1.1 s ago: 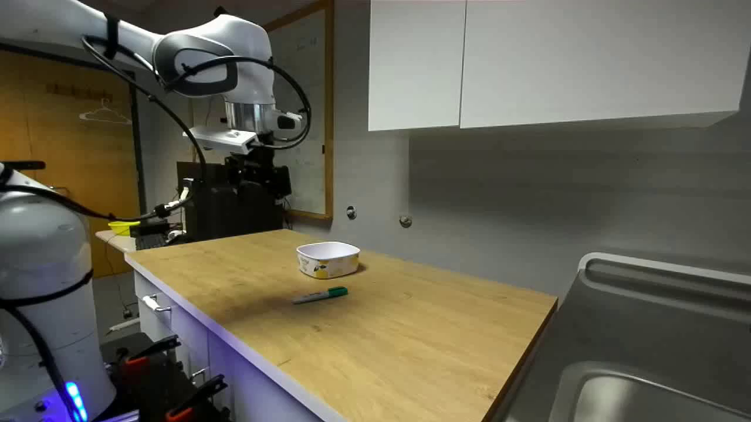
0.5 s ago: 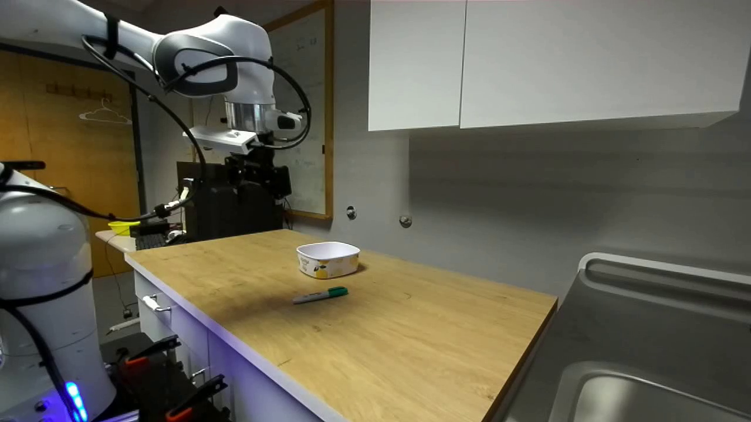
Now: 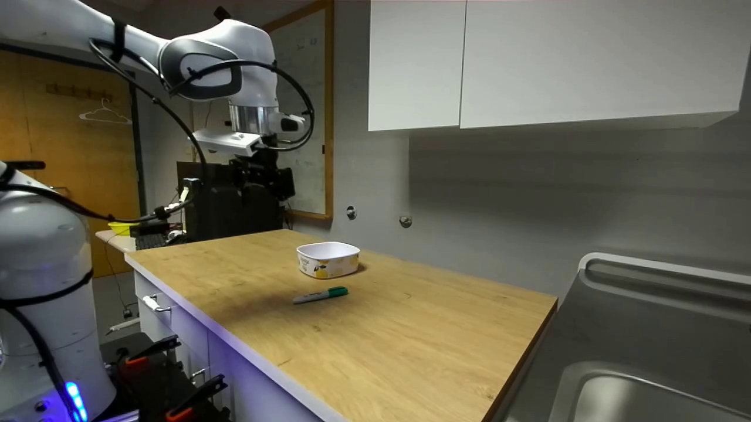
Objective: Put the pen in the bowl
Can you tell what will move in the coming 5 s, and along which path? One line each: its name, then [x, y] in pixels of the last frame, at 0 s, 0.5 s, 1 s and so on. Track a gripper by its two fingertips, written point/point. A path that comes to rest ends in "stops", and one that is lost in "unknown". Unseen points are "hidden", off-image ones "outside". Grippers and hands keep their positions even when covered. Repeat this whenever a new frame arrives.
gray marker with green cap: [320, 295] [320, 295] [320, 295] [320, 295] [320, 296] [320, 297] [321, 298] [328, 300] [329, 287] [319, 240] [305, 222]
gripper: [280, 216]/[249, 208] [308, 221]/[279, 215] [339, 242]/[312, 237] [351, 282]/[324, 272] [344, 300]/[318, 289] [339, 309]/[314, 297] [340, 306]/[319, 296] [339, 303]/[333, 300] [340, 290]/[333, 287] [329, 240]/[323, 239] [312, 220]/[306, 219]

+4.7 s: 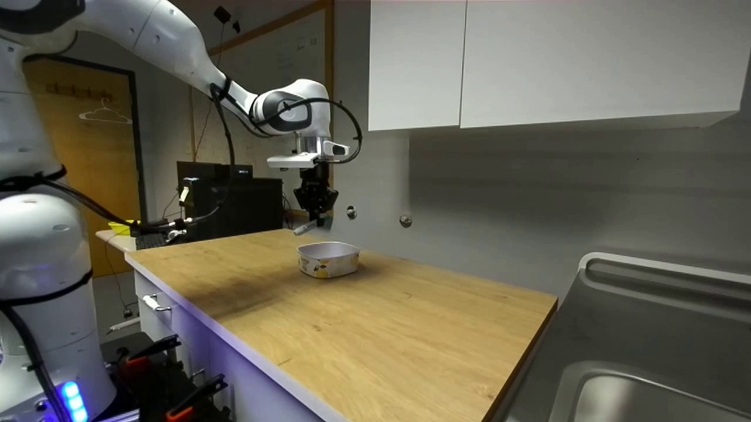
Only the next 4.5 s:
gray marker with green cap: [310, 225] [301, 220] [310, 213] [327, 224] [334, 240] [334, 245] [328, 244] hidden hidden hidden
gripper: [321, 226]/[315, 225] [310, 218]/[304, 218] [319, 211]/[314, 211] [336, 222]/[331, 221] [342, 240]/[336, 239] [341, 244]/[335, 244] [336, 245]/[330, 244] [327, 244]/[319, 243] [332, 241]/[311, 238] [334, 229]/[309, 226]

